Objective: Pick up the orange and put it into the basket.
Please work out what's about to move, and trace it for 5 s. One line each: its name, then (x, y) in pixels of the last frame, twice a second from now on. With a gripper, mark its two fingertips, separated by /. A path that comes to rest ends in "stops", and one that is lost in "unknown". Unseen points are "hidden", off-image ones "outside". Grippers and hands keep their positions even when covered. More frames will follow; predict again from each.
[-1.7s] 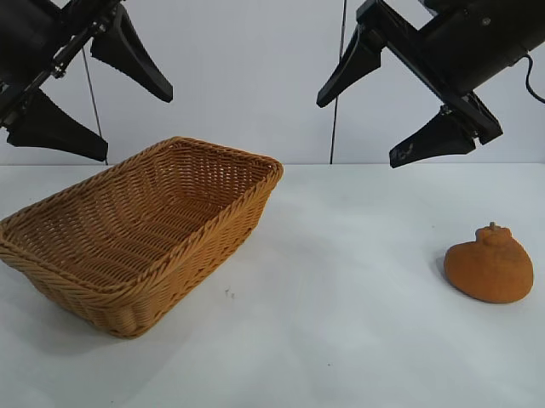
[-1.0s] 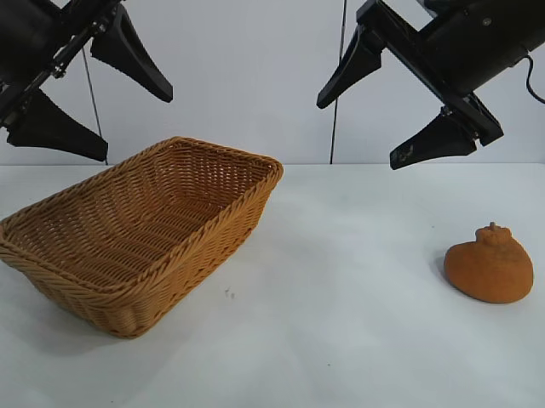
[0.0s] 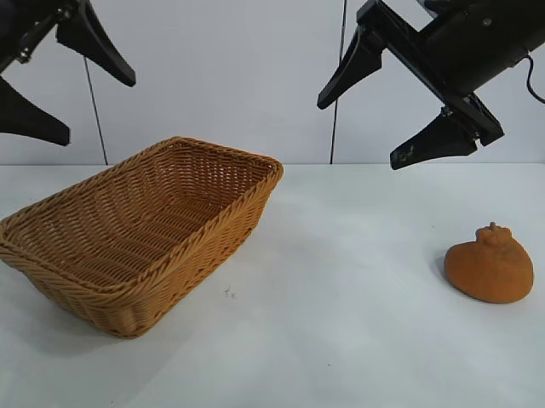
brown wicker basket: (141, 234) (141, 234) (141, 234) (141, 234) (141, 234) (163, 202) (186, 170) (207, 195) (227, 237) (228, 243) (228, 243)
left gripper: (133, 84)/(67, 142) (94, 130)/(37, 185) (56, 177)/(7, 228) (66, 226)/(10, 284) (91, 276)/(23, 343) (89, 236)/(42, 275) (87, 196)/(60, 206) (102, 208)/(79, 207) (123, 237)/(99, 230) (152, 232)/(76, 243) (109, 167)/(50, 189)

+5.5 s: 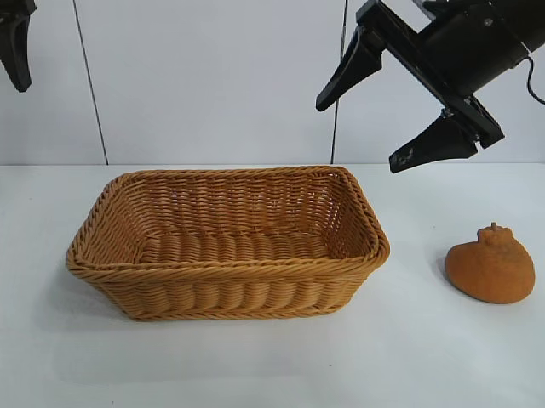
orange with knobby top: (490, 266) (490, 266) (490, 266) (490, 266) (490, 266) (490, 267) (492, 268) (493, 231) (454, 135) (328, 82) (259, 173)
right gripper: (318, 109)/(392, 169) (318, 110)/(393, 170) (318, 110)/(392, 172) (317, 113)/(391, 174) (368, 109)/(453, 150) (410, 154)/(501, 183) (441, 244)/(533, 271) (465, 224)/(523, 230) (439, 132)/(478, 127) (312, 81)/(353, 74) (248, 175)/(286, 167)

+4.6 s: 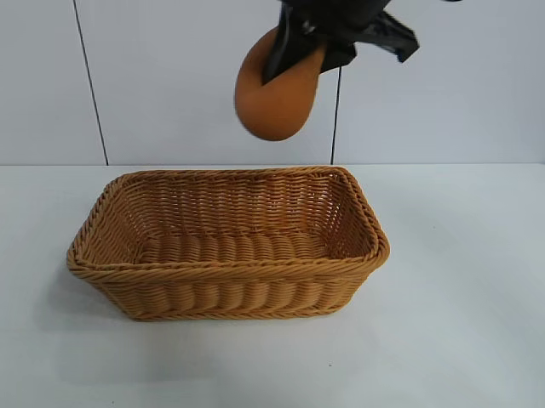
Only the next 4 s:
orange with knobby top: (279, 84) (251, 208) (242, 243) (233, 242) stops
right gripper: (264, 82)/(305, 76) (241, 211)/(279, 203) (213, 219)/(274, 222) (242, 157)/(320, 148) (330, 139)/(403, 128) (428, 135)/(492, 127) (486, 132)/(543, 126) outside outside

